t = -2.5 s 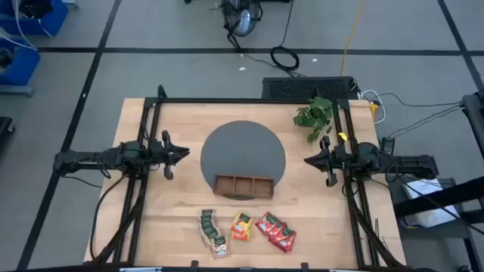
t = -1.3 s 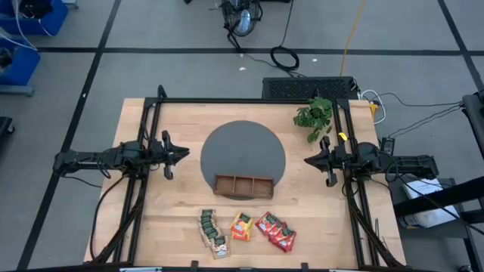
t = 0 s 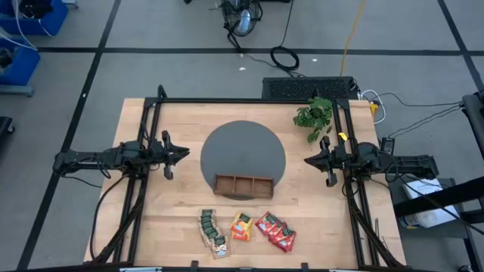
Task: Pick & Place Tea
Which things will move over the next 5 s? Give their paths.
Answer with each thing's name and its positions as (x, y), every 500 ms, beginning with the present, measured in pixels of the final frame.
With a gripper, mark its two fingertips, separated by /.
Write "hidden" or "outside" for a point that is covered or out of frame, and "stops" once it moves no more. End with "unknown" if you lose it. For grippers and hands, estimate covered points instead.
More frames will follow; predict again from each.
robot's left gripper: (191, 150)/(191, 152) (191, 150)/(191, 152) (191, 150)/(191, 152) (191, 150)/(191, 152) (191, 150)/(191, 152) (191, 150)/(191, 152) (190, 149)/(191, 152) (189, 148)/(189, 150) (198, 162)/(197, 165) (221, 186)/(220, 189) (241, 209)/(240, 212)
robot's right gripper: (303, 162)/(303, 162) (303, 162)/(303, 162) (303, 162)/(303, 162) (303, 162)/(303, 162) (303, 162)/(303, 162) (303, 162)/(303, 162) (306, 159)/(306, 159) (306, 154)/(306, 154) (299, 176)/(299, 176) (300, 208)/(300, 208) (297, 223)/(298, 223)

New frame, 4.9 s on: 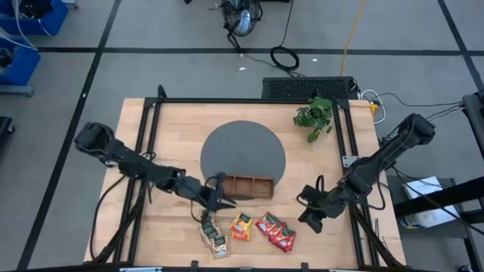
robot's left gripper: (239, 206)/(238, 208) (249, 223)/(247, 225) (257, 228)/(254, 231) (256, 227)/(254, 231) (256, 227)/(254, 231) (256, 227)/(254, 231) (256, 227)/(254, 231) (257, 226)/(254, 229) (257, 224)/(255, 228) (258, 222)/(255, 226) (261, 244)/(258, 247)
robot's right gripper: (298, 221)/(298, 221) (297, 229)/(299, 226) (289, 228)/(293, 224) (286, 235)/(291, 232) (287, 236)/(292, 234) (286, 233)/(291, 231) (285, 234)/(290, 231) (283, 235)/(287, 232) (284, 232)/(284, 232) (285, 221)/(285, 221) (286, 221)/(286, 221)

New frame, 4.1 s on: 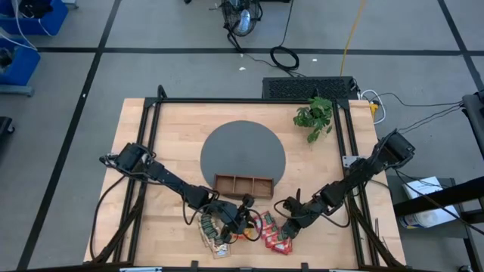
stack of red tea packets: (280, 242) (280, 242) (280, 242) (281, 242) (282, 243) (285, 247) (286, 249) stops
robot's left gripper: (258, 223)/(255, 227) (256, 225)/(254, 228) (261, 244)/(258, 247) (266, 248)/(263, 250) (269, 242)/(267, 245) (273, 236)/(273, 237) (274, 235)/(274, 235) (276, 234)/(276, 234) stops
robot's right gripper: (283, 231)/(283, 231) (284, 219)/(284, 219) (286, 222)/(286, 222) (284, 229)/(285, 227) (282, 229)/(285, 226) (282, 229)/(285, 226) (285, 231)/(288, 228) (282, 233)/(285, 231) (291, 230)/(294, 228) (286, 233)/(288, 231) (287, 228)/(287, 228)

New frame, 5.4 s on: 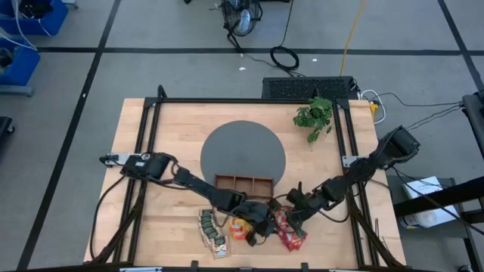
red tea packet: (286, 221) (288, 213) (277, 197) (266, 180) stops
robot's left gripper: (282, 229)/(279, 233) (259, 217)/(256, 221) (228, 198)/(226, 203) (226, 190)/(224, 195) (223, 190)/(221, 194) (222, 190)/(221, 194) (222, 190)/(220, 195) (222, 190)/(220, 195) (222, 190)/(220, 194) (222, 188)/(221, 193) (217, 203)/(216, 207)
robot's right gripper: (290, 220)/(290, 220) (297, 214)/(297, 214) (295, 197)/(295, 197) (276, 176)/(276, 176) (273, 178)/(273, 178) (273, 178)/(273, 178) (270, 177)/(270, 177) (269, 180)/(269, 179) (268, 183)/(268, 176) (257, 173)/(257, 164) (243, 212)/(240, 203)

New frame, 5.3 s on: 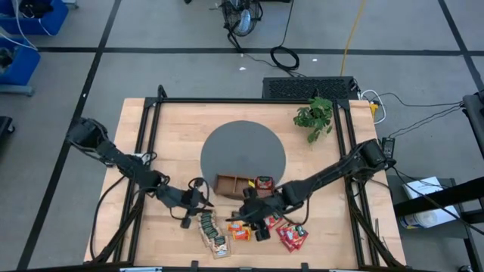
yellow tea packet: (236, 221) (236, 221) (236, 221) (238, 222) (242, 222) (244, 222) stops
stack of yellow tea packets: (241, 230) (241, 230) (241, 230) (242, 231) (245, 233) (247, 235) stops
robot's left gripper: (215, 208)/(214, 212) (228, 222)/(226, 226) (234, 224)/(233, 229) (234, 222)/(233, 227) (237, 220)/(236, 224) (237, 220)/(236, 224) (238, 220)/(237, 224) (239, 221)/(238, 225) (239, 223)/(237, 228) (239, 222)/(238, 227) (242, 221)/(241, 225)
robot's right gripper: (241, 225)/(239, 216) (244, 217)/(245, 209) (247, 220)/(248, 212) (242, 217)/(244, 210) (245, 218)/(246, 212) (249, 213)/(250, 208) (255, 222)/(257, 217) (253, 220)/(256, 216) (256, 221)/(259, 217) (255, 221)/(258, 217) (252, 222)/(255, 218)

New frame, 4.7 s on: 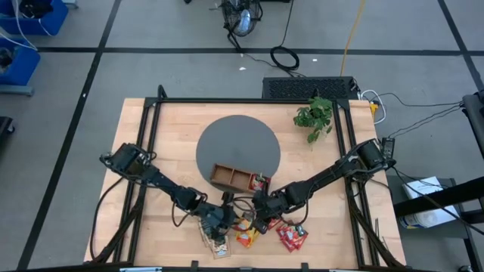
yellow tea packet: (245, 222) (248, 221) (247, 219) (247, 219) (247, 212) (245, 180) (241, 174) (240, 173) (238, 174) stops
robot's left gripper: (241, 220)/(239, 224) (242, 221)/(241, 225) (242, 220)/(241, 225) (240, 222)/(238, 227) (229, 221)/(227, 225) (227, 217)/(225, 221) (225, 213)/(224, 218) (225, 212)/(224, 217) (225, 212)/(224, 216) (226, 207)/(226, 211) (210, 179)/(210, 183)
robot's right gripper: (256, 221)/(259, 217) (252, 222)/(254, 218) (251, 217)/(252, 216) (251, 220)/(251, 219) (249, 209)/(249, 209) (248, 172)/(248, 172) (243, 167)/(243, 167) (240, 163)/(240, 163) (242, 165)/(242, 165) (237, 171)/(238, 168) (238, 197)/(238, 194)

